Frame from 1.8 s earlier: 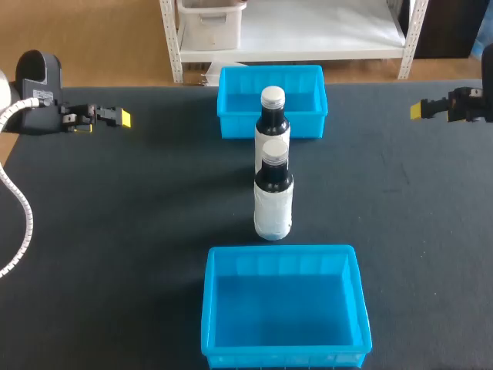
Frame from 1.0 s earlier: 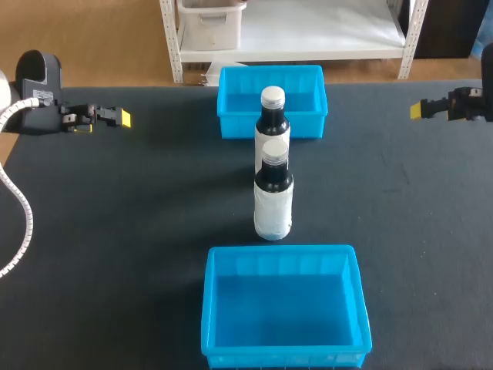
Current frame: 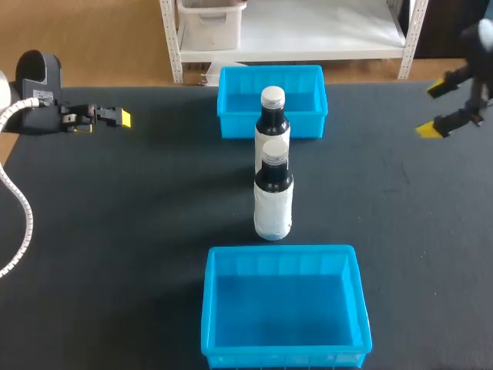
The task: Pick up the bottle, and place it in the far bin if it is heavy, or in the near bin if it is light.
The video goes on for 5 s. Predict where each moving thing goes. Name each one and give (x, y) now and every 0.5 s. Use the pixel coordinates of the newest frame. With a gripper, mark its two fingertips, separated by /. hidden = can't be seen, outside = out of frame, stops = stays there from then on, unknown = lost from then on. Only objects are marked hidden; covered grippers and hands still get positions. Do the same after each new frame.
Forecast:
robot's right gripper: (420, 132)/(429, 96) (378, 152)/(376, 112) (335, 166)/(335, 128) (302, 185)/(300, 147) (282, 187)/(280, 150) (270, 184)/(270, 149) (265, 181)/(266, 146) (263, 181)/(264, 146) (264, 179)/(264, 154) (265, 176)/(264, 160) (263, 179)/(263, 163)

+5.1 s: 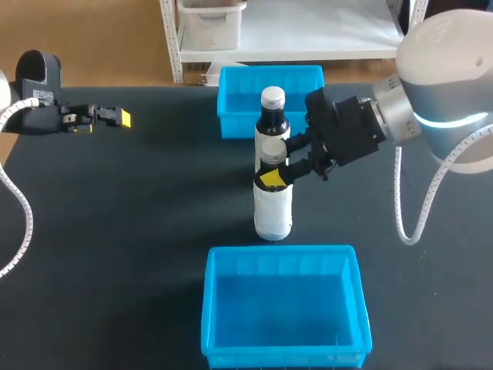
dark bottle with white label and cap: (273, 192) (273, 191) (277, 184) (293, 165) (330, 149) (355, 137) (380, 124) (387, 94) (353, 57) (311, 48) (288, 57)
robot's right gripper: (263, 179)/(263, 163) (264, 178)/(263, 162) (267, 170)/(266, 153) (283, 151)/(284, 134) (322, 133)/(323, 117) (356, 121)/(357, 105) (375, 114)/(377, 99) (383, 77)/(387, 62) (344, 37)/(348, 22) (299, 30)/(302, 17) (261, 37)/(264, 25)

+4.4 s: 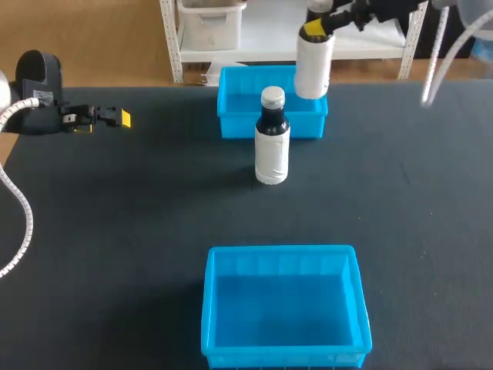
dark bottle with white label and cap: (315, 46) (292, 55) (269, 64) (251, 71) stops
robot's right gripper: (307, 29)/(310, 15) (268, 36)/(271, 23) (245, 47)/(248, 35) (239, 57)/(244, 45) (238, 60)/(243, 48) (234, 62)/(244, 44) (249, 61)/(263, 37) (306, 70)/(310, 50) (334, 89)/(328, 69) (319, 117)/(310, 96) (299, 124)/(297, 98)

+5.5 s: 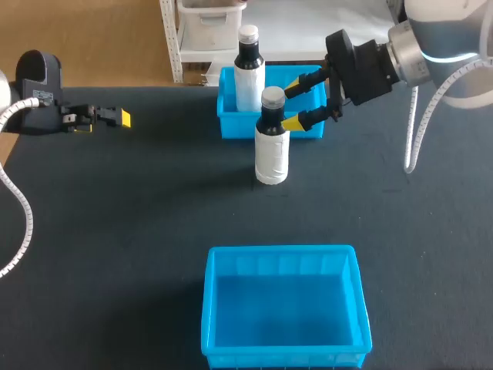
dark bottle with white label and cap: (272, 138) (272, 138) (272, 138) (272, 138) (272, 138) (283, 133) (293, 128) (304, 123) (327, 124) (350, 125) (374, 117)
robot's right gripper: (284, 125)/(286, 96) (274, 127)/(274, 99) (268, 128)/(268, 102) (267, 125)/(266, 106) (266, 122)/(266, 110) (266, 122)/(266, 109) (276, 111)/(276, 98) (298, 105)/(298, 92) (334, 104)/(336, 91) (355, 107)/(357, 93) (366, 101)/(369, 86)

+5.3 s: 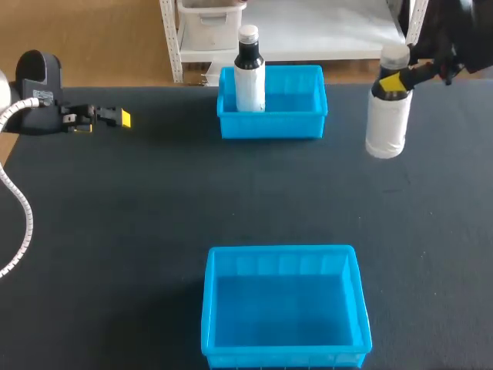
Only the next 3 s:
dark bottle with white label and cap: (389, 104) (385, 72) (366, 45) (336, 43) (307, 42) (298, 53) (295, 67)
robot's right gripper: (383, 84)/(387, 69) (379, 53)/(383, 37) (359, 28)/(363, 13) (324, 19)/(327, 4) (297, 22)/(299, 9) (287, 40)/(290, 28) (287, 53)/(290, 42)

